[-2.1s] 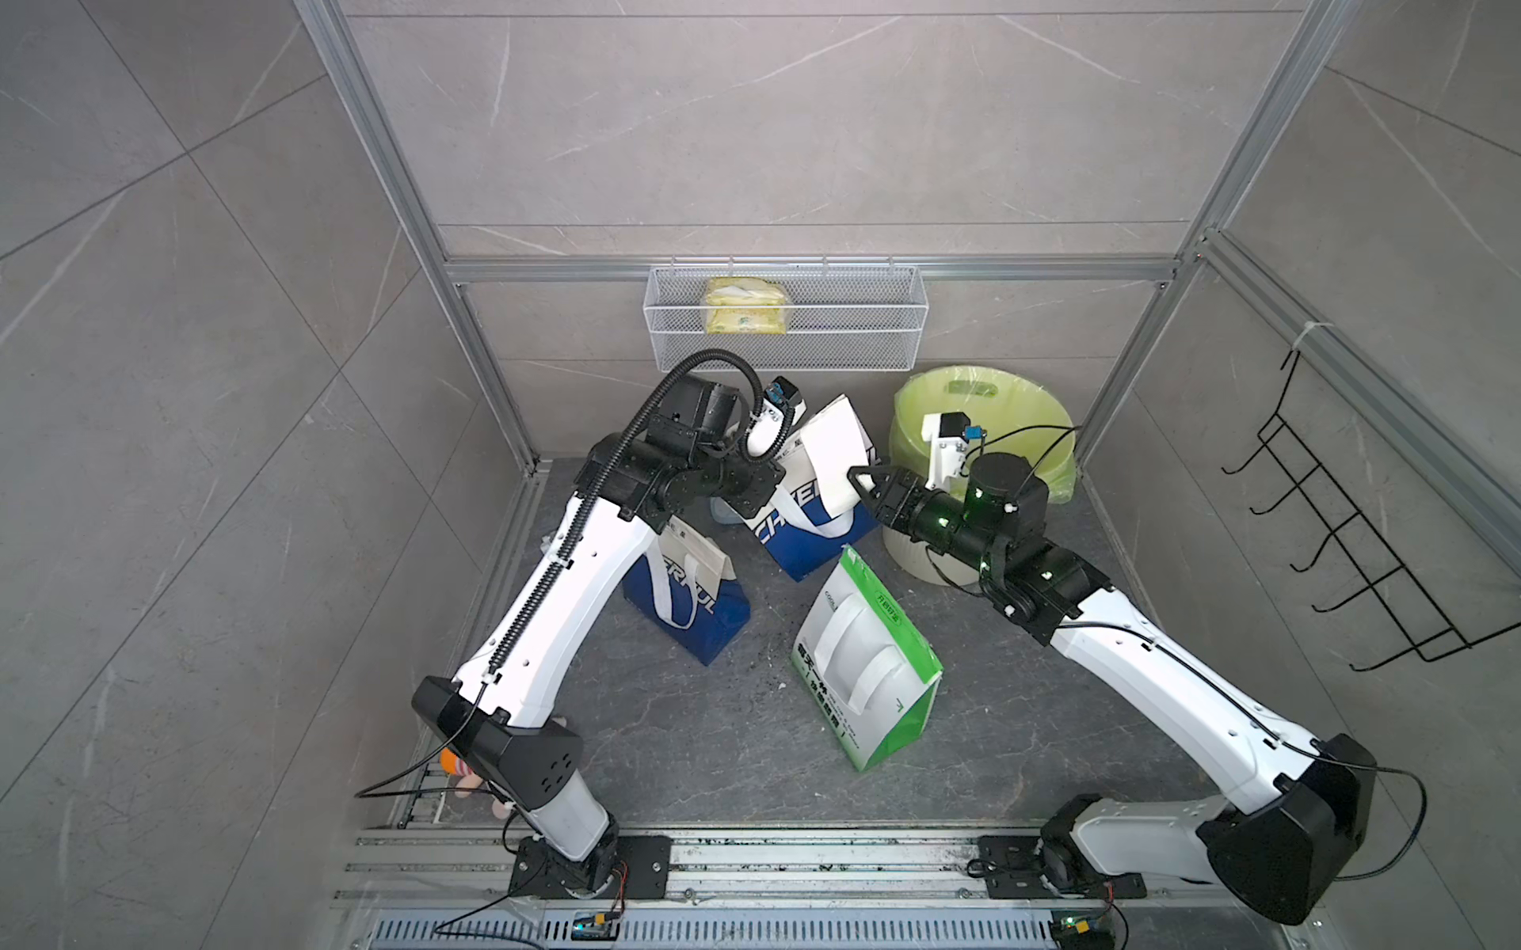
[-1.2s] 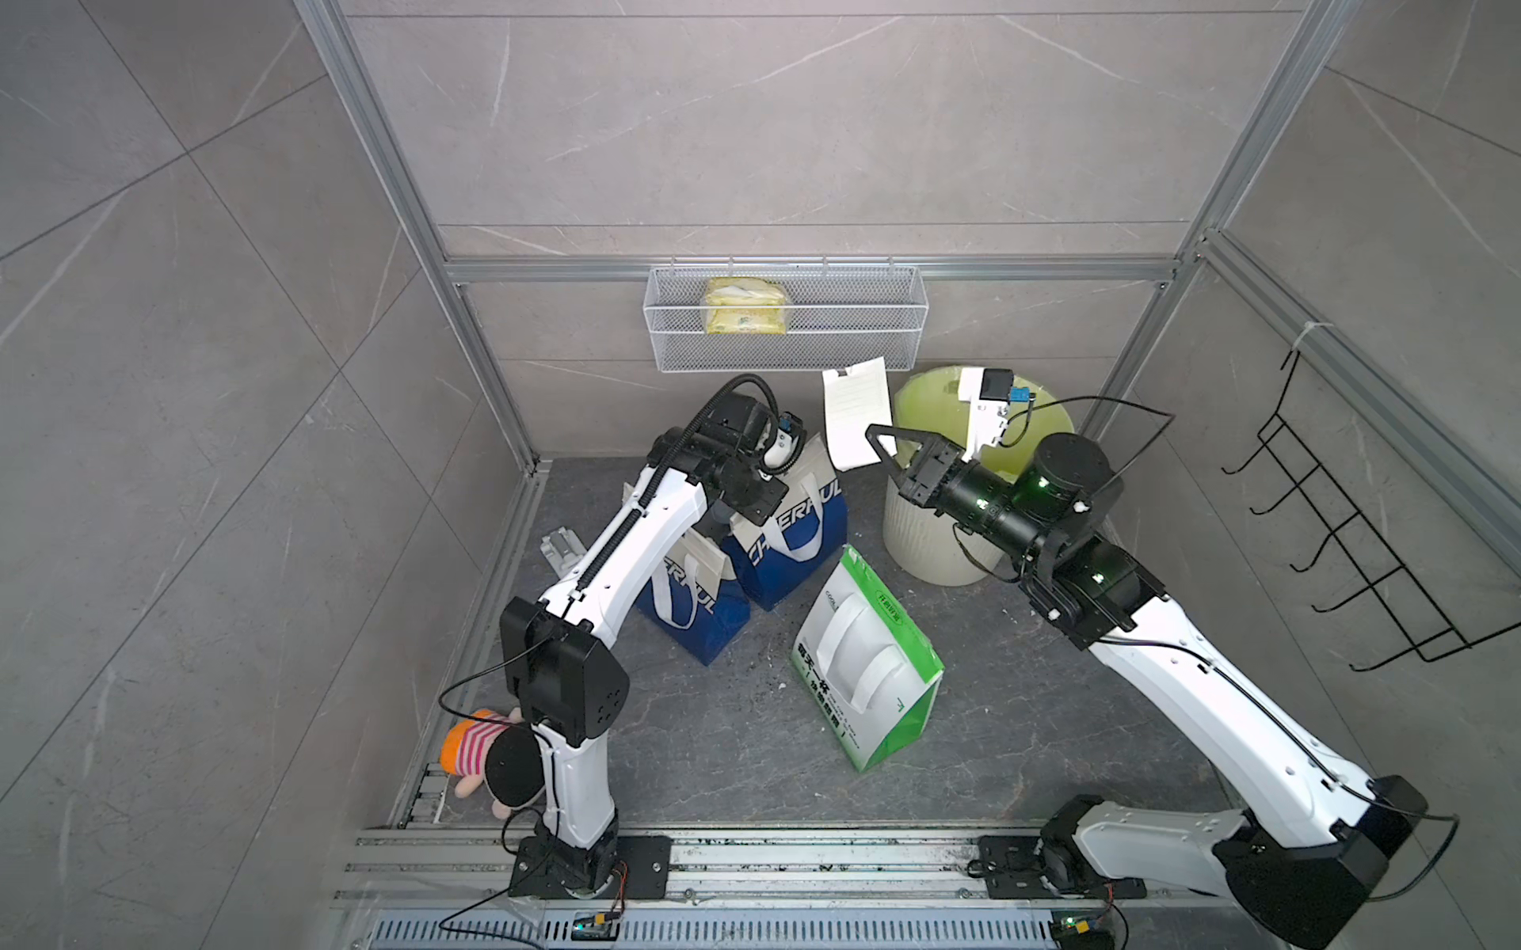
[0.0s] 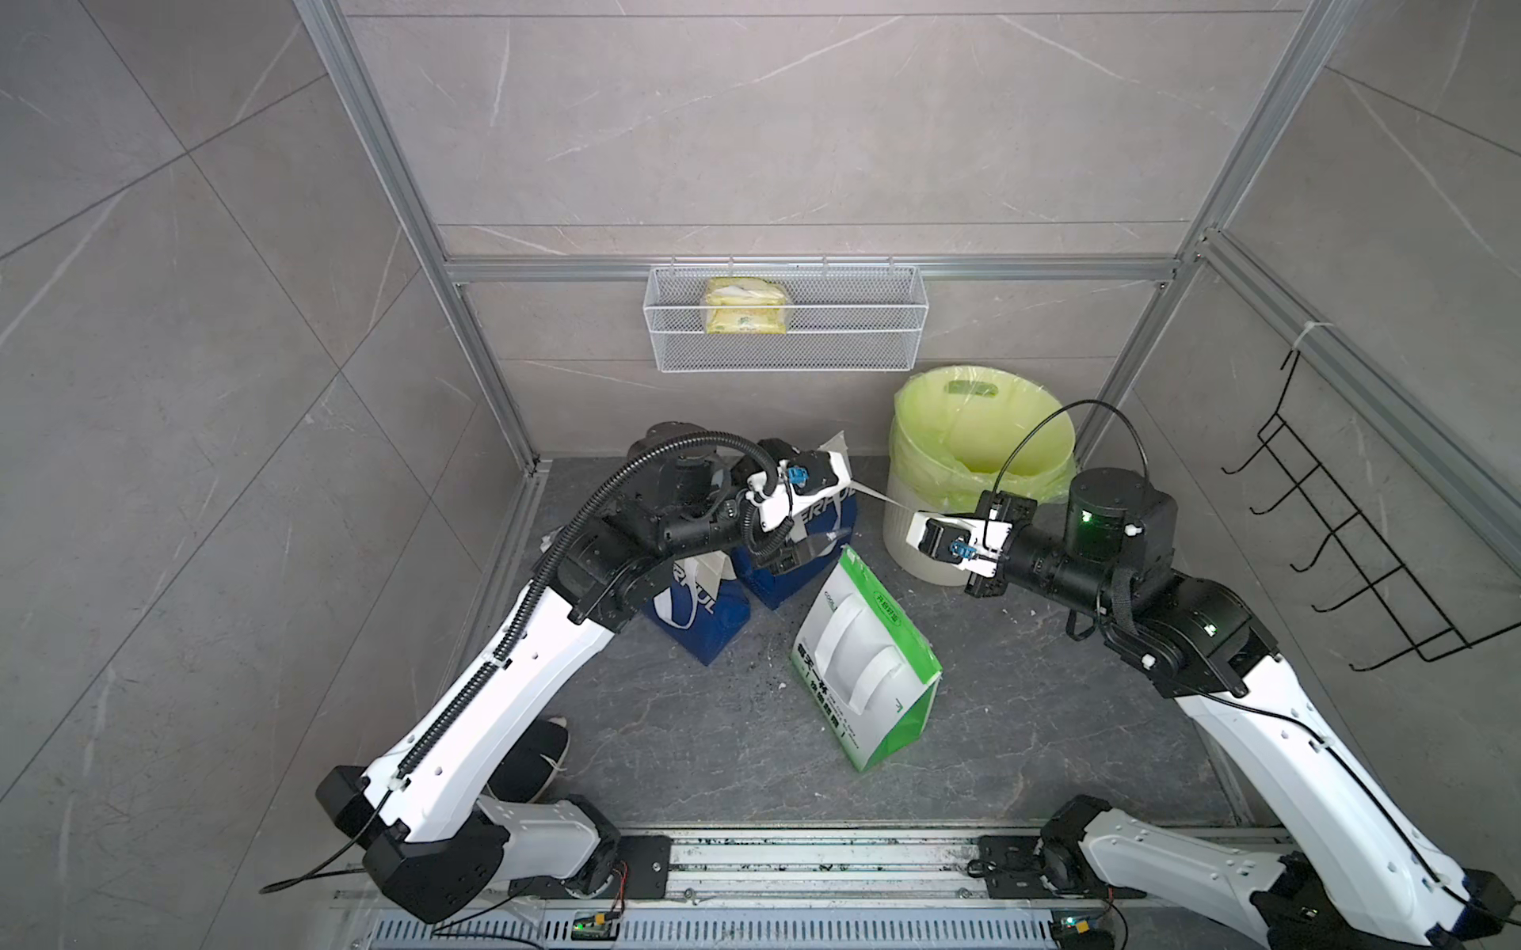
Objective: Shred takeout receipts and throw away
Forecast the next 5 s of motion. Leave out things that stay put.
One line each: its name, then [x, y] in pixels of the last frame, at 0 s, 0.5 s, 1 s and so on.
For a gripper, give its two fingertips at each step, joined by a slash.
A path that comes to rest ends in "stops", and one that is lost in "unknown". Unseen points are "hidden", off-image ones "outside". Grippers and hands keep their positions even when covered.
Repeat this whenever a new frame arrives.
white paper receipt: [882, 496] [888, 505] [894, 510] [894, 508] [893, 509] [863, 482] [844, 437] [856, 416] [867, 417] [872, 423] [876, 429]
robot's left gripper: [823, 464]/[846, 531] [869, 476]/[880, 527] [871, 492]/[876, 516] [875, 499]/[881, 527] [876, 507]/[879, 523] [882, 507]/[882, 508] [851, 423]/[852, 424] [841, 389]/[841, 389] [862, 398]/[862, 398] [865, 401]/[866, 398] [874, 409]/[875, 405]
robot's right gripper: [920, 515]/[920, 514] [897, 523]/[897, 522] [896, 516]/[896, 515] [900, 513]/[900, 512] [899, 514]/[899, 513] [902, 522]/[902, 521] [921, 557]/[922, 556] [928, 430]/[929, 429] [904, 419]/[904, 419] stops

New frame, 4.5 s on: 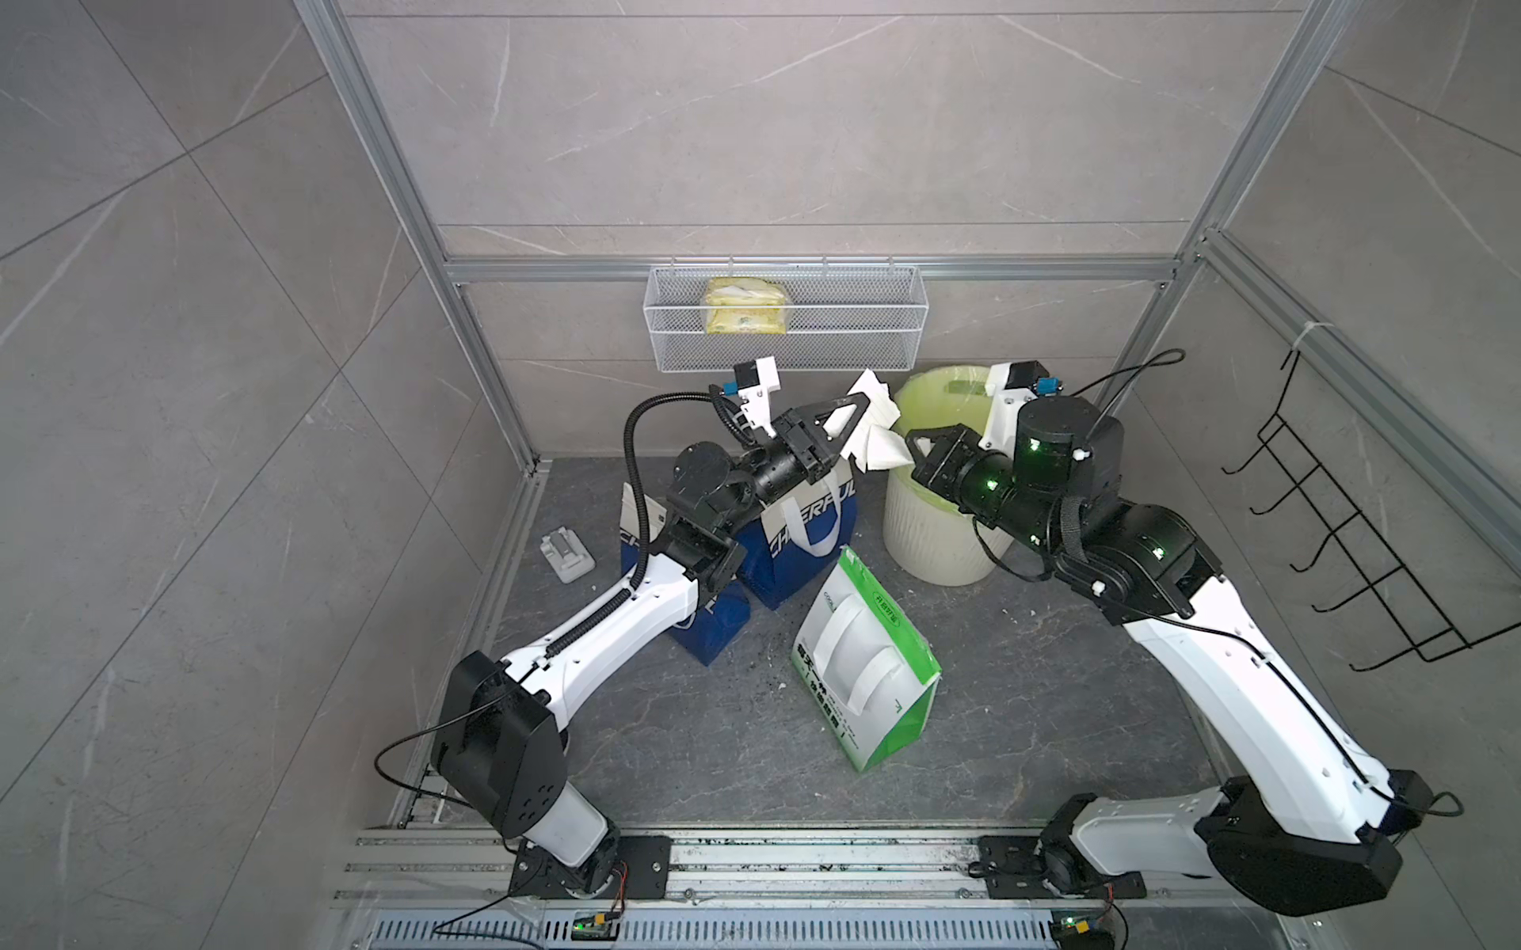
white paper receipt: [872, 423] [876, 429] [880, 436] [880, 452] [877, 483] [873, 514] [870, 520] [875, 510] [865, 462] [877, 421] [926, 404]
robot's left gripper: [865, 401]/[866, 398] [874, 409]/[875, 405] [879, 413]/[880, 408] [888, 423]/[889, 422] [876, 450]/[877, 450] [878, 500]/[878, 502] [880, 506]/[880, 508] [882, 501]/[883, 503] [892, 440]/[893, 441] [880, 396]/[881, 396] [949, 373]/[950, 373]
robot's right gripper: [910, 436]/[910, 436] [905, 425]/[906, 425] [906, 424]/[907, 425] [901, 421]/[916, 429] [911, 492]/[975, 439] [875, 542]/[905, 462] [878, 514]/[882, 501] [879, 510]/[879, 509] [903, 511]/[903, 510] [946, 502]/[946, 501] [1029, 429]/[1031, 429]

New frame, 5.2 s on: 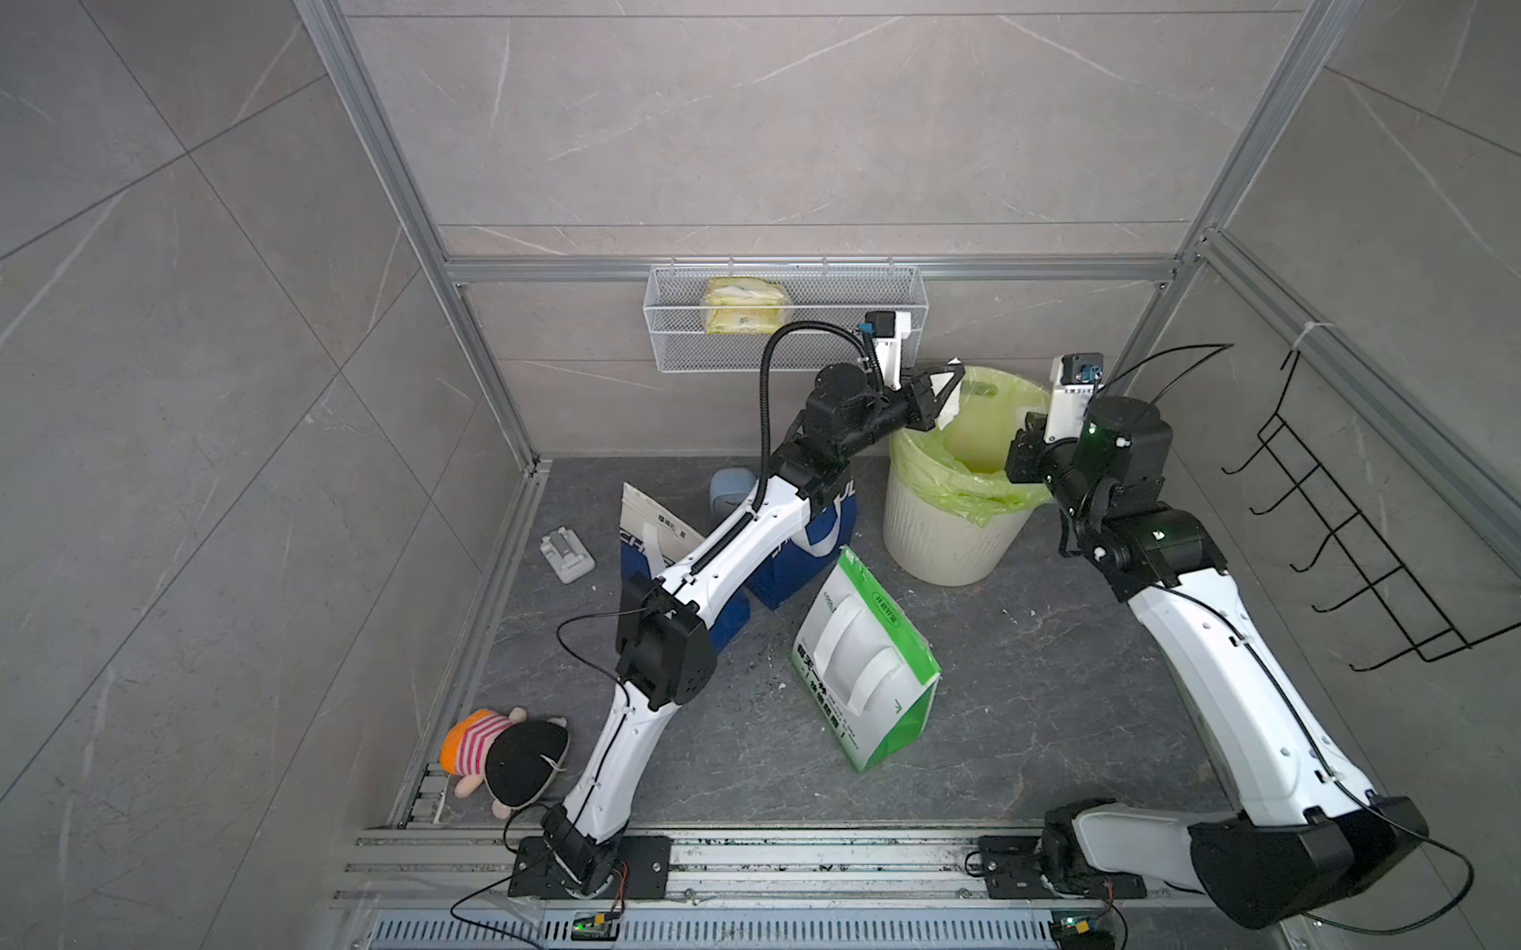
white paper receipt: [946, 397] [938, 408] [931, 415] [923, 421] [917, 426] [917, 426] [917, 425] [918, 425] [921, 426] [922, 427] hidden
robot's left gripper: [962, 367]/[963, 367] [941, 386]/[963, 386] [943, 387]/[993, 394] [927, 347]/[985, 348] [914, 358]/[963, 350] [876, 362]/[932, 348] [870, 398]/[917, 372] [881, 420]/[915, 395] [896, 432]/[925, 407] [912, 422]/[936, 397] [950, 403]/[972, 382]
robot's right gripper: [1029, 416]/[1031, 416] [1005, 423]/[1037, 427] [1001, 421]/[1048, 428] [1012, 410]/[1060, 421] [1004, 387]/[1044, 406] [1001, 396]/[1045, 417] [1004, 396]/[1047, 419] [1026, 394]/[1070, 417] [1029, 405]/[1074, 427] [1027, 410]/[1072, 432] [1026, 418]/[1071, 440]

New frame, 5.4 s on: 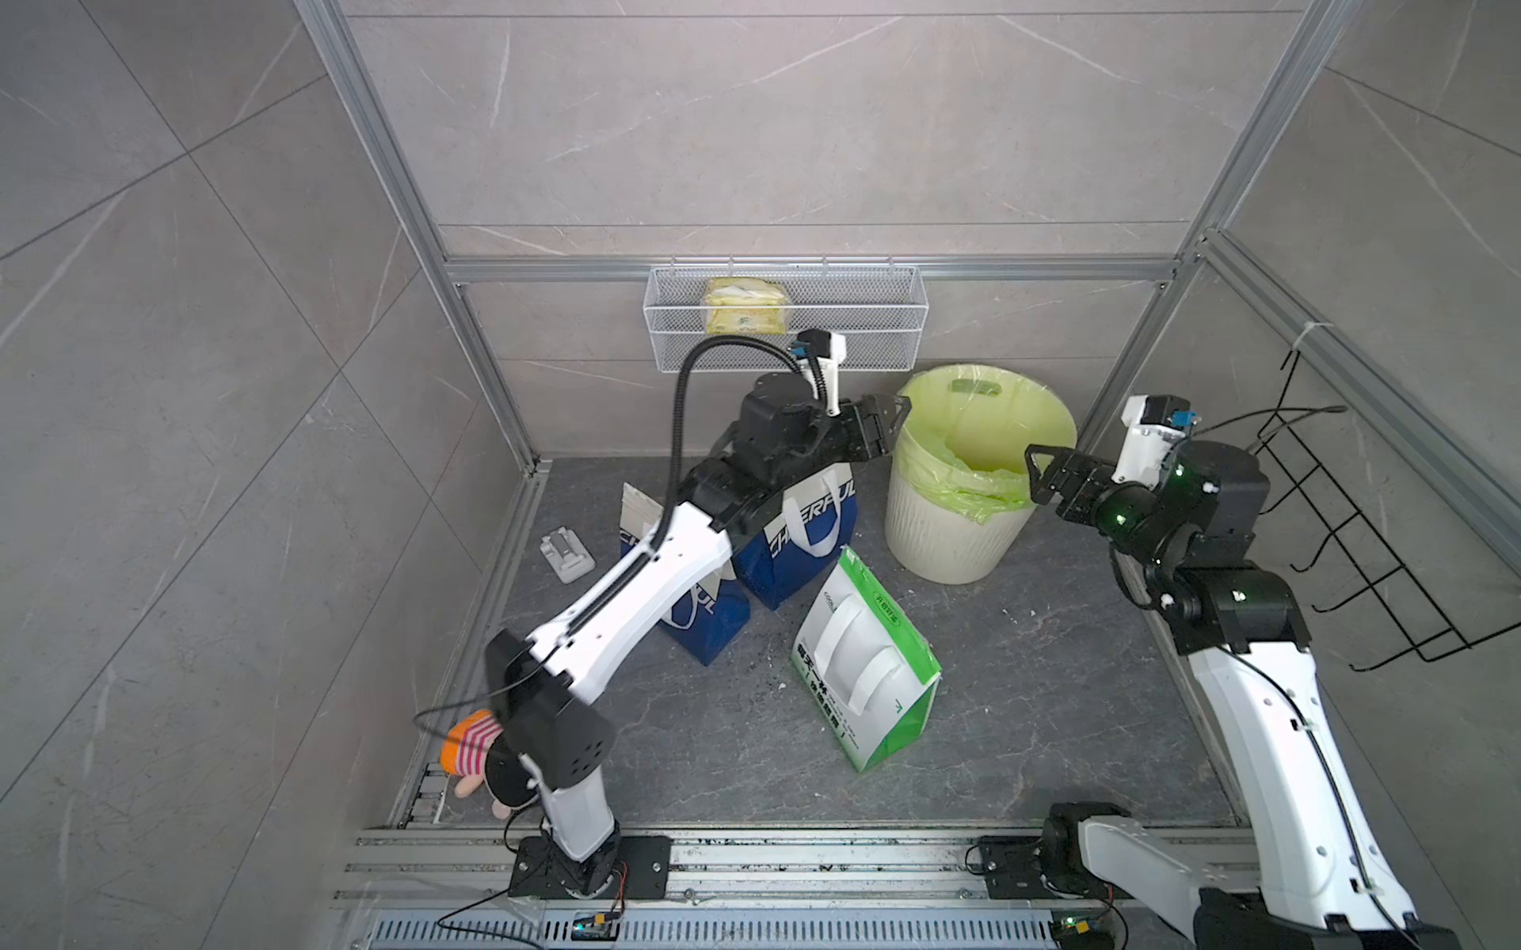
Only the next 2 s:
robot's left gripper: [873, 408]/[909, 404] [521, 497]/[597, 476] [504, 613]/[563, 584] [552, 617]/[609, 601] [570, 607]/[627, 597]
robot's right gripper: [1029, 449]/[1085, 464] [1034, 519]/[1103, 528] [1004, 585]/[1067, 596] [965, 596]/[1021, 598] [960, 582]/[1016, 583]

